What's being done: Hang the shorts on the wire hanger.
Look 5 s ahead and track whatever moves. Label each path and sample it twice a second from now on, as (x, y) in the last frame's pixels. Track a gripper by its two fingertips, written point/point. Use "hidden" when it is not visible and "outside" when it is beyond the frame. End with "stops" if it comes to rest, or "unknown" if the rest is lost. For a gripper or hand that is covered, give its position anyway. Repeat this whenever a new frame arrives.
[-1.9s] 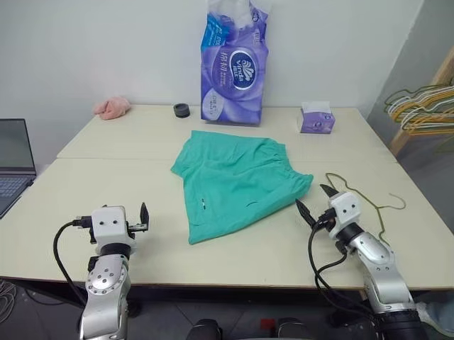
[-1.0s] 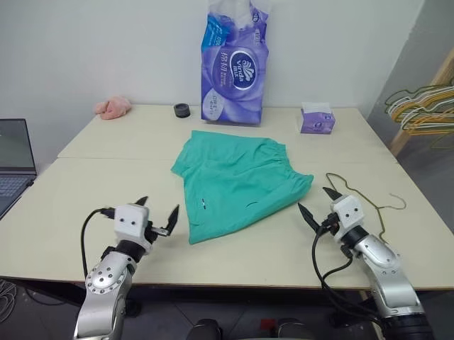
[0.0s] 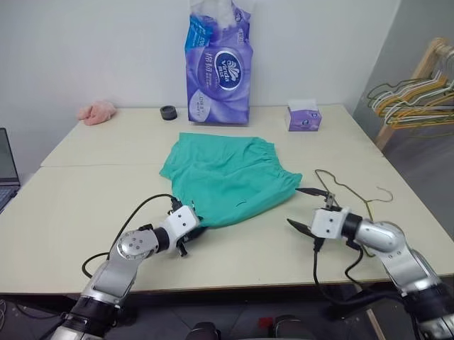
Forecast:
green shorts: (224, 181) (221, 181) (216, 201) (223, 230) (224, 239) (223, 239) (222, 240) (218, 242) stops
olive green wire hanger: (355, 203) (352, 202) (352, 202) (353, 202) (352, 202) (349, 202) (346, 203) (338, 209) (316, 171) (268, 182) (247, 186)
left gripper: (203, 217)/(208, 227) (195, 221)/(198, 226) (185, 261)/(187, 264) (177, 299)/(178, 307) (193, 280)/(190, 309) (212, 237)/(214, 269) (222, 210)/(227, 244) (217, 196)/(227, 225) (194, 173)/(209, 191) (195, 182)/(207, 201) (211, 208)/(217, 226)
right gripper: (295, 189)/(287, 219) (281, 191)/(279, 206) (275, 213)/(277, 216) (296, 257)/(298, 266) (311, 243)/(321, 268) (340, 220)/(338, 231) (356, 208)/(350, 211) (352, 212)/(348, 215) (333, 164)/(331, 167) (283, 169)/(282, 171) (263, 169)/(262, 172)

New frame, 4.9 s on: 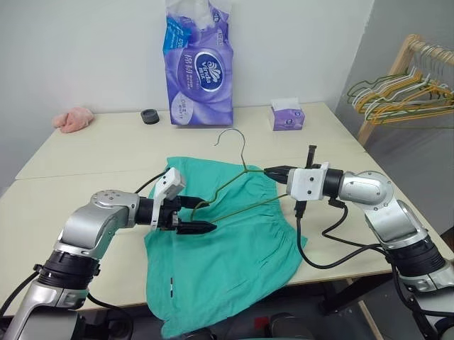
olive green wire hanger: (248, 186) (242, 185) (243, 197) (246, 208) (251, 212) (255, 215) (276, 211) (316, 216) (334, 225) (328, 225) (327, 222)
left gripper: (210, 205)/(217, 227) (214, 220)/(215, 225) (209, 226)/(210, 230) (207, 229)/(208, 234) (211, 230)/(213, 235) (215, 229)/(216, 234) (199, 195)/(205, 204) (186, 183)/(194, 196) (182, 188)/(188, 202) stops
right gripper: (264, 169)/(263, 172) (259, 168)/(258, 171) (287, 173)/(286, 195) (299, 188)/(299, 223) (287, 211)/(287, 232) (286, 221)/(285, 229) (303, 229)/(302, 232) (330, 246)/(329, 249) (342, 261)/(342, 263) (340, 262)/(339, 265) (339, 258)/(338, 261)

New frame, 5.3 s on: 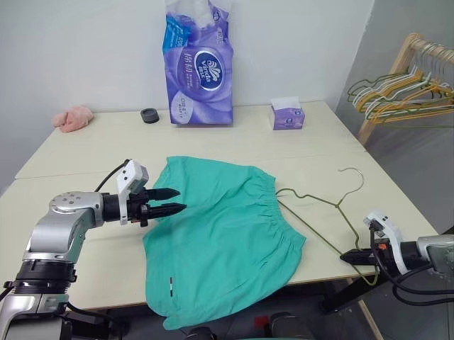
green shorts: (216, 240) (214, 239) (214, 237) (214, 234) (212, 236) (209, 241) (207, 245) (209, 245) (208, 243) stops
olive green wire hanger: (329, 220) (314, 218) (290, 198) (272, 178) (262, 185) (252, 195) (245, 203) (248, 203) (243, 194) (236, 183) (236, 179)
left gripper: (181, 193)/(187, 206) (183, 192)/(189, 205) (177, 176)/(189, 190) (169, 157)/(187, 172) (181, 161)/(195, 180) (193, 177)/(203, 199) (204, 193)/(211, 214) (211, 209)/(214, 212) (209, 207)/(211, 209) (205, 201)/(207, 203) (204, 199)/(206, 201)
right gripper: (340, 255)/(340, 258) (325, 255)/(324, 258) (301, 232)/(300, 234) (280, 208)/(279, 210) (277, 206)/(276, 209) (274, 208)/(273, 211) (273, 210)/(272, 214) (277, 210)/(277, 215) (321, 197)/(318, 225) (293, 229)/(283, 249) (284, 235)/(277, 243)

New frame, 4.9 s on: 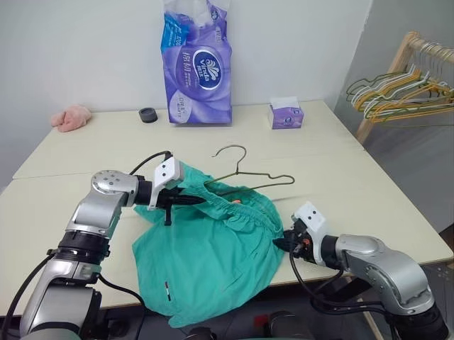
green shorts: (205, 242) (211, 241) (211, 241) (216, 243) (222, 244) (225, 244) (236, 240) (242, 240) (243, 241) (245, 243) (248, 242)
olive green wire hanger: (236, 180) (235, 178) (236, 178) (232, 187) (228, 195) (223, 202) (242, 203) (250, 206) (251, 208) (254, 208) (260, 202)
left gripper: (204, 199)/(206, 201) (205, 198)/(206, 200) (206, 198)/(208, 200) (198, 204)/(200, 207) (190, 211)/(192, 214) (184, 212)/(187, 215) (206, 212)/(208, 215) (213, 215)/(215, 217) (215, 217)/(217, 219) (215, 214)/(219, 220) (206, 192)/(219, 217)
right gripper: (278, 234)/(272, 242) (306, 235)/(297, 249) (281, 229)/(271, 238) (286, 223)/(280, 230) (292, 218)/(289, 222) (294, 215)/(293, 217) (294, 198)/(293, 201) (293, 197)/(288, 216) (285, 199)/(280, 217) (283, 203)/(279, 217) (289, 211)/(287, 214)

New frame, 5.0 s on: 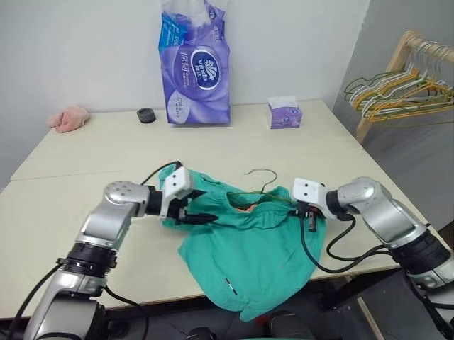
green shorts: (248, 242) (252, 241) (253, 241) (255, 241) (260, 239) (271, 234) (343, 241) (447, 202) (453, 221) (453, 232) (453, 251)
olive green wire hanger: (260, 202) (266, 201) (270, 200) (275, 203) (288, 200) (316, 190) (412, 198) hidden hidden hidden hidden
left gripper: (206, 192)/(219, 217) (202, 193)/(206, 204) (207, 194)/(209, 197) (204, 194)/(206, 196) (214, 186)/(216, 200) (237, 179)/(243, 199) (299, 172)/(302, 197) (358, 152)/(365, 182) (397, 132)/(403, 167) (418, 124)/(428, 159) (363, 128)/(376, 154)
right gripper: (289, 211)/(287, 214) (295, 215)/(293, 217) (297, 219)/(296, 222) (303, 226)/(301, 229) (311, 227)/(309, 230) (326, 231)/(324, 234) (402, 246)/(401, 249) outside outside outside outside

